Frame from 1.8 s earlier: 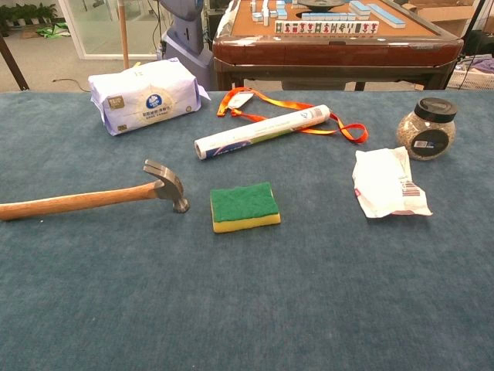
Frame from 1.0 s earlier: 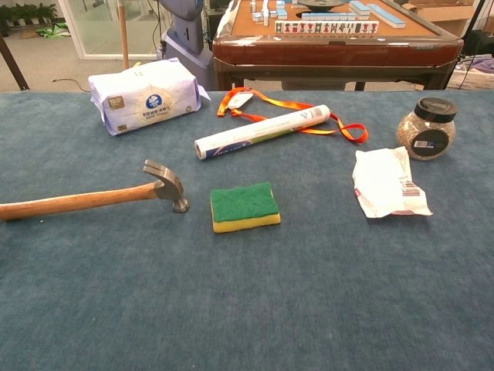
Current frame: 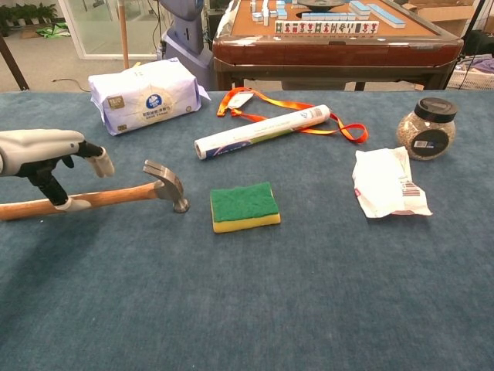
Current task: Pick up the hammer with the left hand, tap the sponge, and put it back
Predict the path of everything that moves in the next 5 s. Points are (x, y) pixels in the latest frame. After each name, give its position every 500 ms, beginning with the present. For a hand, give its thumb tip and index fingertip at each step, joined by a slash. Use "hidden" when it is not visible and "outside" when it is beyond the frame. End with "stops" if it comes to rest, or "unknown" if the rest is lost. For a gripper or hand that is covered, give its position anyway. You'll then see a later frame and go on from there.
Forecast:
claw hammer with wooden handle: (99, 197) (99, 197) (99, 197) (99, 196) (99, 191) (102, 179) (105, 179) (115, 176) (126, 153) (132, 135) (135, 134)
left robot hand: (90, 205)/(111, 173) (105, 214)/(121, 189) (109, 210)/(120, 189) (115, 203)/(123, 189) (120, 196)/(130, 184) (131, 178)/(133, 178) (133, 178)/(136, 177) (142, 176)/(147, 173) (152, 151)/(158, 161) (156, 134)/(165, 147) (158, 136)/(168, 147)

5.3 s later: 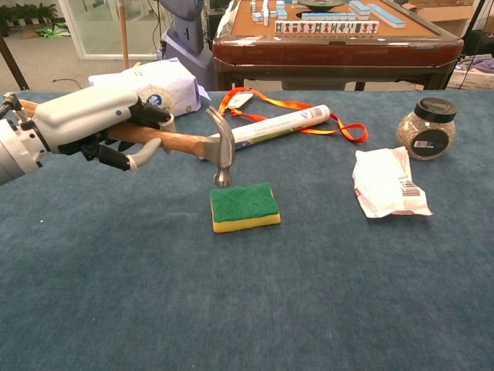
claw hammer with wooden handle: (136, 136) (148, 139) (161, 145) (165, 151) (164, 152) (161, 139) (152, 125) (150, 143) (135, 140) (107, 127) (95, 156)
left robot hand: (159, 140)/(169, 149) (172, 145)/(182, 151) (187, 152)/(195, 157) (191, 161)/(199, 163) (191, 163)/(198, 164) (185, 145)/(193, 150) (174, 127)/(183, 135) (174, 149)/(183, 154) (164, 147)/(172, 150) (138, 132)/(145, 137) (104, 148)/(111, 138)

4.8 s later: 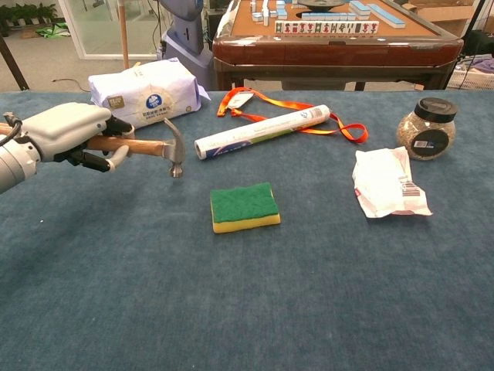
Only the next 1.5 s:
claw hammer with wooden handle: (94, 143) (96, 175) (97, 195) (97, 195)
left robot hand: (127, 147)/(130, 151) (69, 150)/(82, 117) (35, 151)/(53, 96) outside

